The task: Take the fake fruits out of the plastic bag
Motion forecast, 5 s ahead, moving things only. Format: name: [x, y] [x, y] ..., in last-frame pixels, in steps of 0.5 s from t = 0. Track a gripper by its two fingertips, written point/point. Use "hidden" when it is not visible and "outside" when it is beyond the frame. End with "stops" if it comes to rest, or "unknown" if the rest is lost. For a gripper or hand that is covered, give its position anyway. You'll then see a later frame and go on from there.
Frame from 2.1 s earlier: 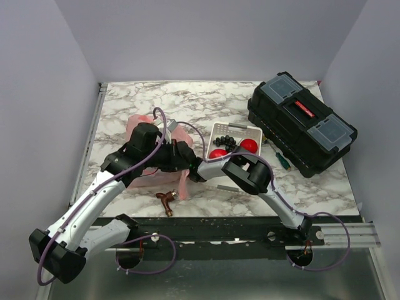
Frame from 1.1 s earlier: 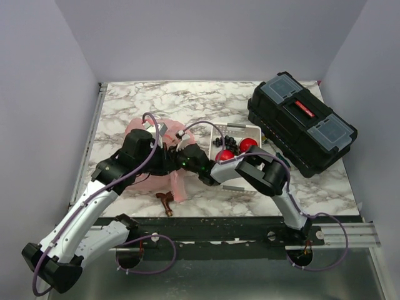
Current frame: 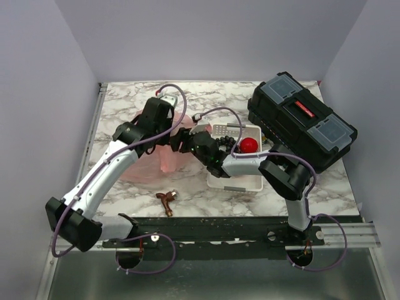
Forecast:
pink plastic bag: [162, 150] [164, 156] [160, 159] [160, 158] [158, 157] [157, 158] stops
robot's left gripper: [164, 137]/[164, 137] [158, 162]/[158, 162] [147, 176]/[147, 176] [150, 172]/[151, 172] [157, 176]/[157, 175] [162, 175]/[162, 175] [161, 175]/[162, 175] [148, 175]/[148, 174] [142, 178]/[142, 178] [152, 176]/[152, 176] [164, 176]/[165, 175]
robot's right gripper: [168, 139]/[178, 137] [150, 171]/[160, 166] [149, 163]/[163, 156] [141, 161]/[153, 157] [129, 165]/[141, 154] [125, 171]/[136, 157] [134, 165]/[141, 159] [142, 154]/[147, 150] [131, 157]/[144, 146] [122, 163]/[135, 149] [119, 162]/[130, 151]

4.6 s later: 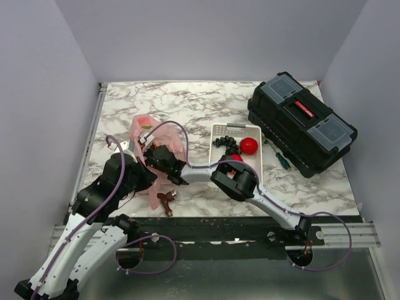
pink plastic bag: [156, 157] [154, 156] [155, 156] [161, 158] [166, 159] [172, 162] [172, 163] [172, 166] stops
red apple: [235, 163] [235, 163] [235, 163] [235, 163] [235, 163] [235, 163] hidden hidden hidden [234, 164] [227, 160]
robot's left gripper: [156, 175]/[156, 175] [165, 176]/[165, 176] [154, 175]/[154, 175] [140, 176]/[140, 176] [141, 173]/[141, 173] [151, 174]/[151, 174] [143, 168]/[143, 168] [145, 170]/[145, 170] [152, 178]/[152, 178] stops
robot's right gripper: [122, 164]/[134, 150] [119, 161]/[130, 151] [125, 159]/[137, 149] [137, 150]/[150, 140] [147, 155]/[160, 145] [150, 158]/[164, 150] [147, 165]/[159, 158] [156, 159]/[167, 149] [188, 138]/[204, 130] [235, 133]/[255, 133] [243, 158]/[261, 159]

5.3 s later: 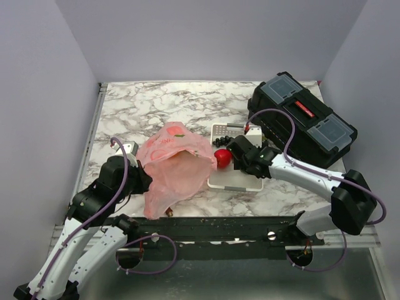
pink plastic bag: [174, 166] [174, 166] [174, 166] [174, 166] [174, 166] [174, 166] [174, 166] [174, 165] [172, 163] [170, 162] [168, 161]
robot's right gripper: [242, 162]/[260, 162] [239, 163]/[256, 162] [236, 161]/[256, 160] [225, 141]/[248, 141] [186, 158]/[203, 147] [173, 179]/[181, 172] [168, 176]/[177, 169] [156, 161]/[172, 153] [155, 151]/[174, 141] [155, 146]/[173, 137] [157, 140]/[165, 135]

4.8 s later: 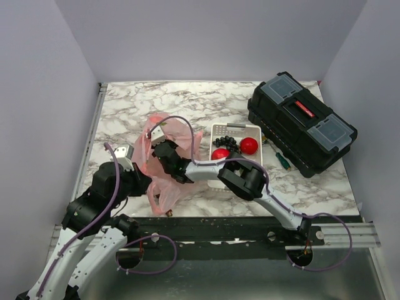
dark green avocado: hidden [248, 171] hidden hidden hidden hidden [248, 171] [248, 172] [247, 179] hidden hidden
orange fruit: hidden [176, 137] hidden [168, 166] [170, 167] [175, 161] [192, 144] [230, 151] [242, 160] [247, 163] [247, 163]
robot's right gripper: [155, 141]/[167, 134] [159, 139]/[163, 136] [162, 141]/[167, 138] [164, 158]/[167, 155] [166, 165]/[169, 162] [168, 157]/[172, 155] [191, 140]/[194, 138] [229, 139]/[229, 139] [232, 152]/[232, 152] [186, 146]/[197, 141] [166, 174]/[175, 165]

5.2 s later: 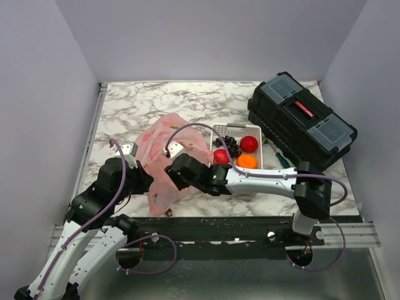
pink plastic bag: [171, 161] [171, 161] [170, 161] [169, 159] [164, 156] [163, 154] [162, 153] [165, 149] [168, 161] stops
yellow-green fruit: hidden hidden hidden hidden [172, 128] [170, 129] [169, 131] [171, 128] [162, 154] hidden hidden
robot's left gripper: [152, 178]/[153, 178] [152, 178]/[152, 178] [152, 178]/[152, 178] [154, 176]/[154, 176] [155, 177]/[155, 177] [158, 180]/[158, 180] [154, 184]/[154, 184] [146, 180]/[146, 180] [151, 186]/[151, 186] [156, 187]/[156, 187] [157, 187]/[158, 187]
robot's right gripper: [174, 178]/[182, 170] [168, 169]/[180, 159] [167, 159]/[179, 147] [168, 147]/[181, 133] [164, 134]/[179, 121] [166, 128]/[176, 121] [178, 126]/[181, 124] [173, 106]/[178, 104] [180, 142]/[190, 138] [163, 157]/[179, 149] [156, 146]/[173, 141]

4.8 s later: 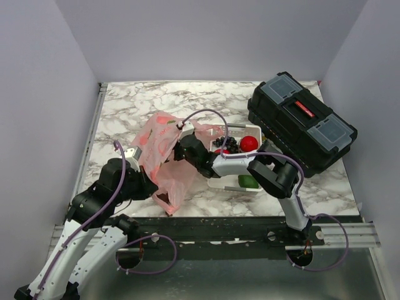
pink plastic bag: [168, 159] [164, 157] [164, 157] [163, 156] [162, 156] [153, 156] [156, 156] [167, 156] [173, 157] stops
robot's left gripper: [157, 187]/[158, 187] [157, 187]/[157, 187] [157, 187]/[157, 187] [158, 182]/[158, 182] [162, 184]/[162, 184] [166, 183]/[166, 183] [165, 184]/[165, 184] [159, 185]/[159, 185] [158, 185]/[158, 185] [145, 147]/[166, 149] [155, 140]/[177, 140]
robot's right gripper: [160, 151]/[177, 145] [153, 144]/[170, 139] [155, 152]/[171, 148] [150, 165]/[165, 157] [139, 155]/[156, 146] [132, 149]/[149, 140] [160, 138]/[165, 137] [176, 136]/[180, 135] [173, 142]/[186, 138] [170, 138]/[189, 134] [167, 127]/[187, 125]

